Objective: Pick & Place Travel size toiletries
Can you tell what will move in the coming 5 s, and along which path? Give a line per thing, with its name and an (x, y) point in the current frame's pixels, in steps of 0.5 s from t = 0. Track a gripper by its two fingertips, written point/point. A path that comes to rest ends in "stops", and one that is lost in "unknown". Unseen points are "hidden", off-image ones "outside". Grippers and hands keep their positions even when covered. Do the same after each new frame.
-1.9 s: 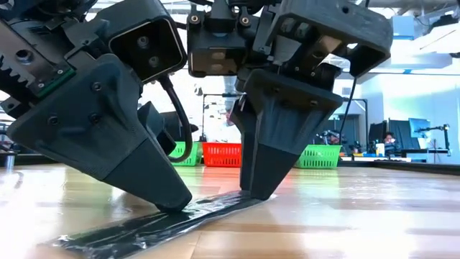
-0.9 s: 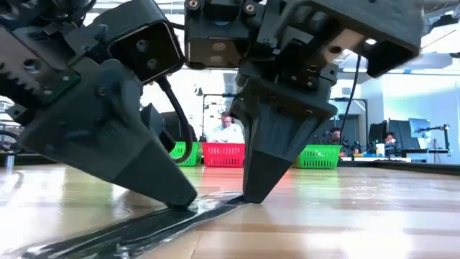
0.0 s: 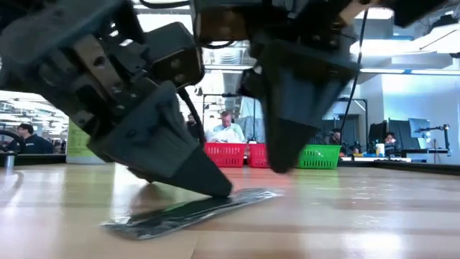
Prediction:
black comb in clear wrapper: (190, 212) (194, 215) (201, 224) (206, 230) (199, 232) (204, 221) (208, 211) (209, 208) (209, 208) (210, 208) (213, 210)
robot's left gripper: (208, 229)/(208, 229) (202, 239)/(202, 239) (199, 241)/(199, 241) (204, 233)/(204, 233) (212, 225)/(212, 225) (217, 220)/(217, 220) (186, 152)/(186, 152) (148, 173)/(148, 173) (150, 172)/(150, 172) (119, 181)/(119, 180) (179, 222)/(179, 222)
robot's right gripper: (269, 173)/(267, 173) (287, 215)/(272, 203) (247, 218)/(241, 205) (228, 213)/(225, 203) (219, 209)/(219, 209) (225, 187)/(225, 187) (231, 187)/(231, 187) (190, 142)/(199, 153) (148, 133)/(208, 178) (192, 171)/(241, 195) (163, 170)/(215, 203)

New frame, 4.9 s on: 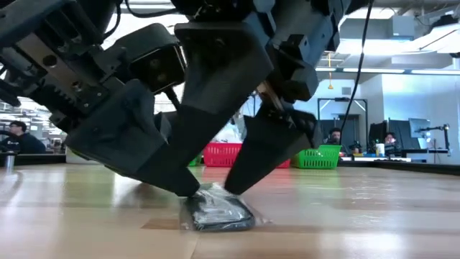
black comb in clear wrapper: (218, 209) (193, 214) (136, 223) (130, 225) (152, 199) (152, 196) (174, 196) (173, 198) (176, 198) (180, 195) (196, 196)
robot's left gripper: (180, 220)/(180, 220) (172, 225)/(172, 225) (177, 226)/(177, 226) (163, 140)/(163, 140) (124, 130)/(124, 130) (94, 160)/(94, 159) (108, 192)/(107, 192) (110, 193)/(110, 192) (119, 186)/(119, 186) (124, 181)/(124, 181) (125, 180)/(125, 180)
robot's right gripper: (178, 166)/(227, 194) (145, 175)/(199, 213) (195, 254)/outside outside (169, 140)/(169, 140) (188, 138)/(189, 139) (169, 187)/(193, 185) (122, 251)/(169, 237) outside/(178, 239) (157, 254)/(178, 240) (181, 240)/(181, 240)

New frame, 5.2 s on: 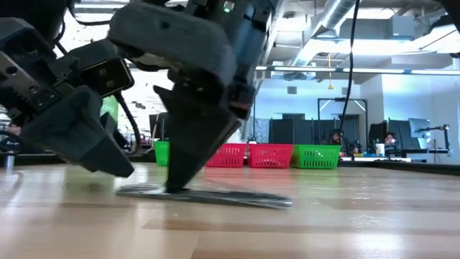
black comb in clear wrapper: (204, 196) (232, 154) (238, 118) (234, 88) (243, 94) (254, 109) (262, 123) (269, 134) (272, 140) hidden hidden
robot's left gripper: (131, 175)/(131, 175) (142, 127)/(142, 127) (139, 133)/(139, 133) (121, 158)/(121, 158) (112, 157)/(112, 157) (121, 156)/(121, 156) (127, 155)/(127, 155) stops
robot's right gripper: (189, 216)/(189, 215) (205, 148)/(205, 148) (218, 111)/(218, 111) (221, 78)/(221, 78) (235, 90)/(235, 90) (247, 102)/(247, 102) (252, 126)/(252, 126) (257, 128)/(257, 128) (262, 136)/(262, 136) (250, 126)/(254, 127) (246, 82)/(249, 85)

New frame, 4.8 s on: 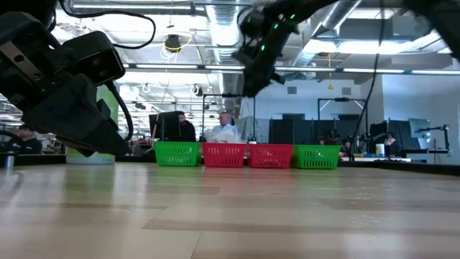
white vanity kit packet: hidden hidden hidden hidden hidden hidden hidden hidden hidden (30, 138) (132, 104)
robot's left gripper: (127, 153)/(127, 152) (126, 152)/(126, 152) (41, 148)/(41, 148) outside outside outside outside outside outside (7, 129)/(7, 129) (142, 83)/(142, 83)
robot's right gripper: (244, 99)/(247, 100) (250, 42)/(252, 47) (272, 66)/(272, 72) (267, 125)/(267, 129) (263, 119)/(263, 123) (257, 112)/(257, 115) stops

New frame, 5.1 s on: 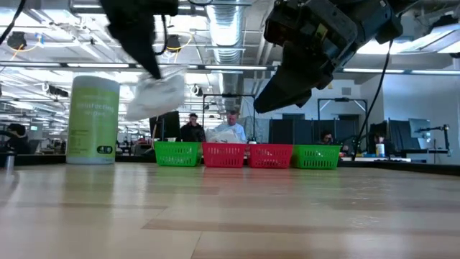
white vanity kit packet: (157, 95) (208, 101) (217, 108) (222, 120) (224, 128) (226, 134) (226, 137) stops
robot's left gripper: (157, 80)/(157, 80) (202, 86)/(202, 86) (212, 92)/(212, 92) (218, 105)/(218, 105) (220, 108)/(220, 108) (223, 123)/(224, 123) (224, 129)/(224, 129) (227, 133)/(228, 134) (229, 110)/(234, 112) (187, 73)/(188, 66) (140, 52)/(135, 41)
robot's right gripper: (255, 108)/(255, 112) (255, 97)/(255, 102) (254, 96)/(253, 101) (253, 95)/(252, 100) (254, 96)/(253, 101) (254, 96)/(254, 101) (254, 96)/(254, 101) (254, 96)/(254, 101) (254, 96)/(253, 102) (254, 98)/(254, 101) (296, 65)/(296, 70)

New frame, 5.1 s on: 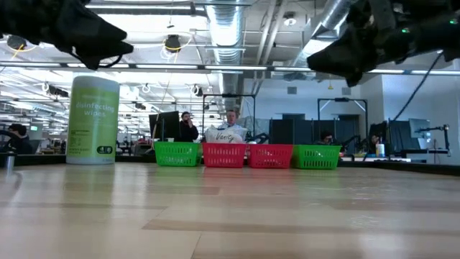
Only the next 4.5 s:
robot's left gripper: (135, 50)/(129, 38) (119, 56)/(116, 47) (118, 69)/(117, 64) (120, 80)/(117, 76) (116, 61)/(110, 54) (117, 46)/(110, 40) (111, 61)/(104, 56) (114, 61)/(107, 56) stops
robot's right gripper: (305, 62)/(304, 66) (338, 57)/(337, 61) (355, 55)/(353, 58) (355, 70)/(354, 73) stops

